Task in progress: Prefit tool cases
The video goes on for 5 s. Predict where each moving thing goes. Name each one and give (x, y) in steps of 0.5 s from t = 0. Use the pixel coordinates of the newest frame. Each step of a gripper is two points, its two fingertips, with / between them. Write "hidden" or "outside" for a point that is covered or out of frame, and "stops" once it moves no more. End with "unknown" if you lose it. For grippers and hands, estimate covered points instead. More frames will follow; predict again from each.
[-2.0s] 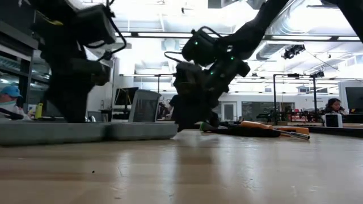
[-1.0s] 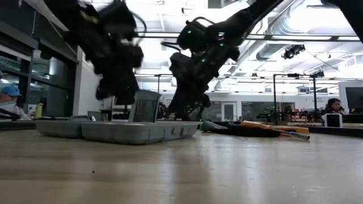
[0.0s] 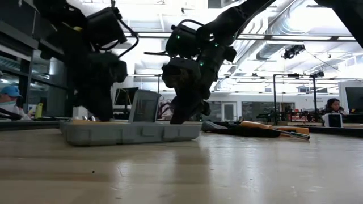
gray plastic tool case: (130, 133) (139, 133) (149, 126) (160, 119) (159, 111) (164, 126) (164, 132) (159, 132) (152, 131) (154, 131) (155, 131)
orange-handled hammer: (105, 122) (128, 124) hidden hidden hidden hidden hidden (145, 123) hidden hidden hidden
robot's left gripper: (108, 123)/(111, 118) (82, 101)/(85, 93) (73, 136)/(78, 131) (101, 125)/(106, 118) (108, 97)/(111, 91) (108, 92)/(112, 85) (128, 100)/(132, 93) (125, 109)/(127, 100) (119, 128)/(119, 129) (123, 130)/(119, 137) (134, 135)/(129, 144)
robot's right gripper: (178, 132)/(178, 132) (179, 120)/(179, 120) (190, 136)/(190, 136) (189, 137)/(189, 137) (183, 133)/(183, 133) (184, 128)/(184, 128) (200, 130)/(200, 130) (198, 140)/(198, 140) (196, 139)/(196, 139) stops

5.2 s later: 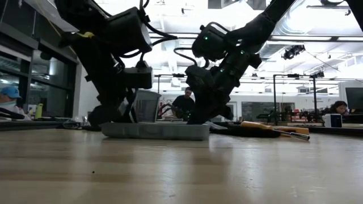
gray plastic tool case: (156, 131) (165, 130) (162, 130) (159, 130) (157, 130) (155, 130) (161, 130) (167, 129) (171, 129) stops
orange-handled hammer: hidden (173, 121) (165, 120) (161, 121) (158, 121) (158, 122) hidden hidden hidden hidden hidden
orange-handled bit driver: (275, 130) (275, 130) (275, 130) (275, 130) (275, 130) (275, 130) (280, 131) (285, 131) (289, 131) stops
green and black hand tool: (218, 127) (218, 127) (218, 127) (218, 127) (218, 127) (218, 127) (224, 126) (229, 125) stops
robot's left gripper: (130, 140)/(128, 144) (133, 138)/(132, 140) (136, 117)/(136, 117) (136, 120)/(136, 120) (145, 108)/(143, 110) (144, 121)/(140, 128) (147, 134)/(146, 137) (152, 122)/(152, 122) (133, 120)/(133, 120) (126, 132)/(126, 132) (154, 102)/(155, 101)
robot's right gripper: (193, 138)/(193, 138) (191, 122)/(191, 122) (190, 100)/(190, 100) (199, 113)/(199, 113) (195, 136)/(195, 136) (194, 136)/(194, 136) (195, 140)/(195, 140) (196, 119)/(196, 119) (197, 121)/(197, 121) (197, 126)/(197, 126) (206, 139)/(206, 139)

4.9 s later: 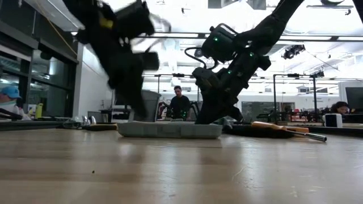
gray plastic tool case: (170, 130) (185, 130) (178, 130) (176, 130) (178, 130) (182, 129) (187, 129) (191, 128) stops
orange-handled hammer: hidden hidden (173, 123) (172, 123) (180, 122) (183, 122) (186, 122) stops
green and black hand tool: (231, 125) (231, 125) (231, 125) (231, 125) (233, 125) (237, 125) (241, 125) (244, 125) stops
robot's left gripper: (147, 118)/(147, 117) (155, 85)/(155, 85) (163, 105)/(161, 105) (162, 117)/(156, 124) (159, 121)/(155, 134) (164, 121)/(162, 133) (173, 118)/(172, 129) stops
robot's right gripper: (202, 135)/(202, 135) (212, 118)/(212, 118) (216, 139)/(216, 139) (213, 138)/(213, 138) (211, 137)/(211, 137) (209, 136)/(209, 136) (207, 135)/(207, 135) (206, 135)/(206, 135) (197, 130)/(197, 130) (196, 115)/(196, 115) (185, 125)/(185, 125)

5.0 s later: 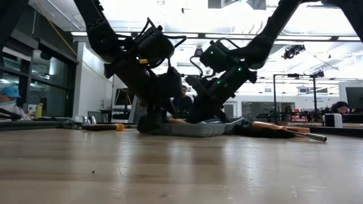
orange-handled hammer: (187, 122) (184, 120) (181, 115) (176, 101) (140, 78) (87, 97) (82, 107) (75, 103) (77, 95) (74, 95) (61, 109)
robot's left gripper: (174, 119)/(172, 131) (174, 119)/(171, 131) (176, 118)/(174, 130) (169, 121)/(169, 123) (125, 92)/(126, 93) (79, 113)/(81, 115) (75, 112)/(77, 114) (63, 94)/(66, 95) (69, 75)/(73, 73) (73, 72)/(78, 69) (75, 71)/(82, 68)
robot's right gripper: (185, 125)/(185, 125) (180, 123)/(180, 123) (176, 117)/(176, 117) (178, 118)/(178, 118) (211, 89)/(211, 89) (225, 87)/(225, 87) (230, 89)/(230, 89) stops

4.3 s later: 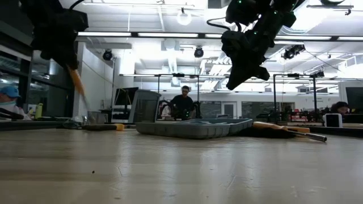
orange-handled hammer: (79, 90) (66, 104) (53, 117) (43, 129) stops
robot's left gripper: (73, 71)/(77, 69) (72, 72)/(80, 69) (101, 72)/(109, 68) (139, 101)/(147, 102) (142, 112)/(143, 112) (145, 133)/(145, 133) (133, 137)/(133, 137) (129, 119)/(129, 119) (160, 104)/(160, 104) (158, 125)/(158, 125) (164, 126)/(164, 126)
robot's right gripper: (229, 89)/(229, 89) (229, 89)/(229, 89) (227, 88)/(227, 88) (229, 98)/(229, 98) (241, 122)/(241, 122) (230, 127)/(230, 127) (221, 123)/(221, 123) (219, 119)/(219, 119) (217, 125)/(217, 125) (201, 129)/(201, 129) (193, 120)/(193, 120)

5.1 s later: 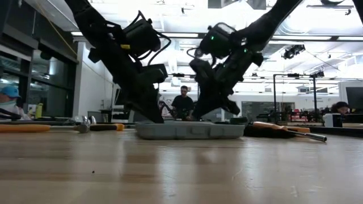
gray plastic tool case: (190, 130) (189, 130) (188, 130) (187, 130) (186, 131) (185, 131) (179, 131) (180, 131) stops
clear tester screwdriver: hidden hidden hidden hidden hidden (164, 123) (160, 121) (128, 113) (83, 116) (61, 131) (61, 131)
robot's left gripper: (163, 125)/(163, 125) (168, 104)/(168, 104) (168, 104)/(168, 103) (157, 113)/(158, 111) (153, 119)/(151, 125) (153, 129)/(151, 139) (149, 138)/(149, 139) (123, 106)/(123, 107) (57, 111)/(57, 111) (54, 110)/(56, 111) (109, 94)/(114, 90)
robot's right gripper: (194, 117)/(194, 117) (200, 119)/(200, 119) (202, 131)/(202, 131) (205, 134)/(205, 134) (205, 135)/(205, 135) (203, 134)/(203, 134) (201, 132)/(201, 132) (203, 131)/(203, 131) (203, 130)/(203, 130) (201, 117)/(201, 117) (205, 110)/(205, 110)

